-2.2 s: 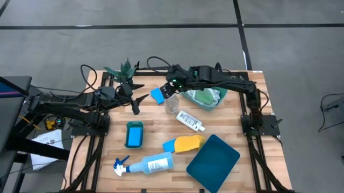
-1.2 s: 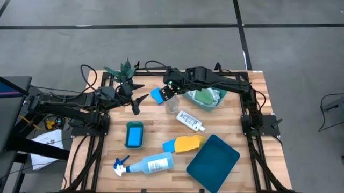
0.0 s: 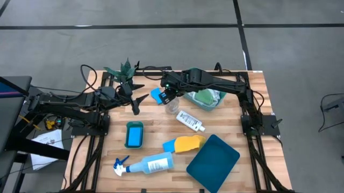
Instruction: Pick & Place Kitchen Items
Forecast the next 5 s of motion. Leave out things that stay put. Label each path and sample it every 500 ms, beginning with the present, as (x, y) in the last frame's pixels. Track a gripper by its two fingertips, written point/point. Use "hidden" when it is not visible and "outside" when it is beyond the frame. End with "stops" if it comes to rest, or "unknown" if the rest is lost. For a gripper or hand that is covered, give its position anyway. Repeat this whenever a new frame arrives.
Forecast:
clear plastic cup: (171, 105) (172, 106) (173, 108) (175, 113) (181, 131) (190, 156) (199, 163) (209, 165) (218, 167) (218, 170) (214, 174)
robot's left gripper: (145, 85)/(149, 94) (145, 85)/(149, 94) (145, 85)/(149, 94) (145, 85)/(149, 94) (145, 86)/(149, 95) (145, 87)/(149, 95) (146, 88)/(150, 94) (148, 94)/(150, 101) (154, 104)/(156, 111) (157, 106)/(158, 113) (157, 106)/(158, 113)
robot's right gripper: (168, 93)/(173, 90) (169, 93)/(171, 91) (171, 95)/(174, 94) (177, 96)/(179, 94) (186, 114)/(189, 112) (195, 137)/(197, 135) (216, 151)/(218, 148) (221, 167)/(221, 162) (221, 168)/(221, 163) (221, 168)/(222, 164) (216, 171)/(218, 167)

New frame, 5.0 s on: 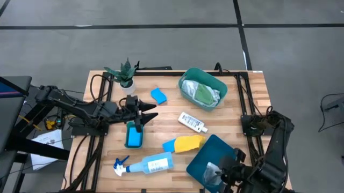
robot's right gripper: (216, 171)/(218, 167) (217, 167)/(219, 164) (218, 167)/(220, 165) (218, 169)/(221, 165) (216, 172)/(223, 163) (214, 172)/(221, 164) (210, 171)/(216, 162) (209, 175)/(215, 166) (215, 178)/(221, 170) (218, 176)/(219, 174) (217, 176)/(218, 175)

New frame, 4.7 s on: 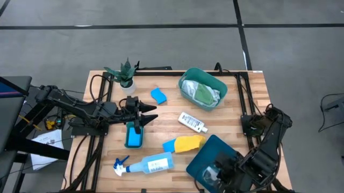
robot's right gripper: (219, 177)/(219, 176) (216, 174)/(218, 171) (206, 174)/(212, 164) (209, 173)/(215, 164) (211, 173)/(215, 167) (213, 173)/(214, 171) (216, 176)/(217, 174) (213, 179)/(217, 172) (207, 175)/(213, 165) (201, 149)/(206, 140) (201, 114)/(209, 106)

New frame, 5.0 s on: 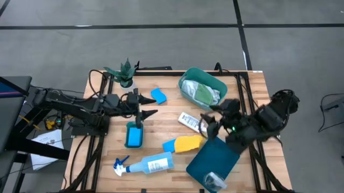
robot's left gripper: (157, 102)/(158, 110) (154, 101)/(154, 110) (169, 100)/(170, 108) (175, 111)/(176, 119) (166, 133)/(166, 140) (167, 138)/(168, 144) (175, 135)/(176, 142) (181, 135)/(181, 143) (185, 140)/(183, 147) (185, 140)/(184, 147) (183, 139)/(182, 143)
robot's right gripper: (201, 114)/(209, 106) (204, 94)/(212, 87) (218, 85)/(225, 77) (223, 88)/(230, 80) (223, 88)/(230, 80) (220, 91)/(227, 82) stops

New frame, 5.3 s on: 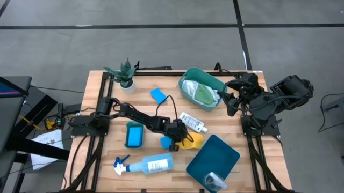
yellow cloth: (189, 141) (185, 133) (184, 125) (191, 109) (188, 100) (185, 92) (185, 87) (185, 86) stops
robot's left gripper: (182, 139)/(182, 139) (184, 131)/(184, 131) (181, 123)/(181, 123) (189, 106)/(189, 106) (187, 96)/(187, 96) (184, 89)/(184, 89) (183, 82)/(183, 82) (182, 80)/(182, 80) (182, 80)/(182, 80) (181, 80)/(182, 82) (164, 93)/(162, 107)
robot's right gripper: (218, 92)/(225, 84) (218, 92)/(225, 85) (218, 92)/(225, 85) (207, 92)/(213, 83) (190, 96)/(194, 85) (186, 93)/(190, 83) (183, 89)/(188, 79) (183, 88)/(187, 78) (185, 84)/(185, 83) stops

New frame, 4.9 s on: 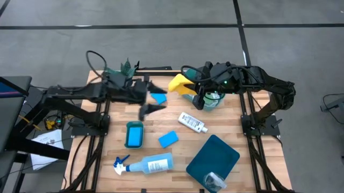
yellow cloth: (183, 85) (182, 86) (185, 85) (193, 84) (200, 83) (206, 84) (208, 88) stops
robot's left gripper: (168, 92)/(167, 105) (145, 85)/(145, 97) (146, 87)/(146, 97) (146, 87)/(146, 97) (146, 87)/(146, 97) (148, 88)/(148, 98) (153, 91)/(153, 100) stops
robot's right gripper: (185, 85)/(185, 85) (185, 86)/(185, 86) (184, 85)/(184, 85) (178, 72)/(178, 72) (195, 75)/(195, 75) (209, 81)/(209, 81) (209, 85)/(209, 85) (206, 91)/(206, 91) (205, 91)/(206, 90) (203, 91)/(207, 89) (202, 83)/(208, 80)

